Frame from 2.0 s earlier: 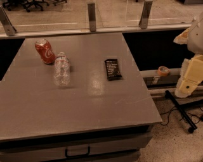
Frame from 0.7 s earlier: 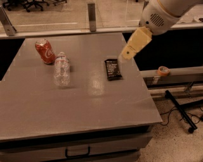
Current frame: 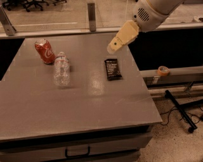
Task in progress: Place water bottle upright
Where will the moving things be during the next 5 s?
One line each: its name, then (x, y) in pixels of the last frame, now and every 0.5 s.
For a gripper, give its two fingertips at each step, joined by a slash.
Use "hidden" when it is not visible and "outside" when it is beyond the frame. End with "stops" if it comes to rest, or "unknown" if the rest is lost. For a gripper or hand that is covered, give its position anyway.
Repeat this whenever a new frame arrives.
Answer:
robot gripper with yellow fingers: (110, 51)/(132, 35) (108, 42)/(137, 31) (95, 32)/(131, 35) (67, 34)/(114, 40) (41, 39)/(97, 47) (30, 45)/(86, 48) (29, 53)/(80, 51) (32, 63)/(79, 57) (38, 68)/(77, 60) (46, 70)/(74, 62) (54, 72)/(71, 64)

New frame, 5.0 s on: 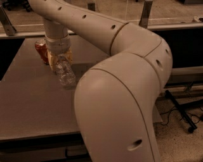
clear plastic water bottle: (64, 70) (69, 64) (72, 61) (64, 58) (60, 41) (74, 34) (79, 32) (72, 37) (66, 41) (64, 46) (65, 53)
robot gripper with yellow fingers: (54, 72)/(71, 64) (58, 64)/(74, 58) (58, 58)/(74, 53) (51, 53)/(64, 46) (49, 31)/(58, 29) (64, 24)/(71, 23) (69, 22)/(74, 22) (62, 30)/(68, 26) (55, 38)/(62, 31) (53, 46)/(61, 34) (54, 54)/(62, 41)

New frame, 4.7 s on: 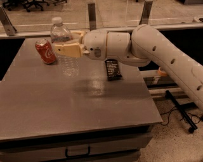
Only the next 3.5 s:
clear plastic water bottle: (65, 48) (66, 56) (67, 61) (68, 64) (69, 68) stops
robot gripper with yellow fingers: (54, 48)/(61, 36) (55, 56)/(62, 44) (55, 62)/(63, 48) (56, 67)/(64, 51) (57, 72)/(66, 54) (62, 82)/(78, 45) (77, 76)/(97, 36) (90, 70)/(111, 29)

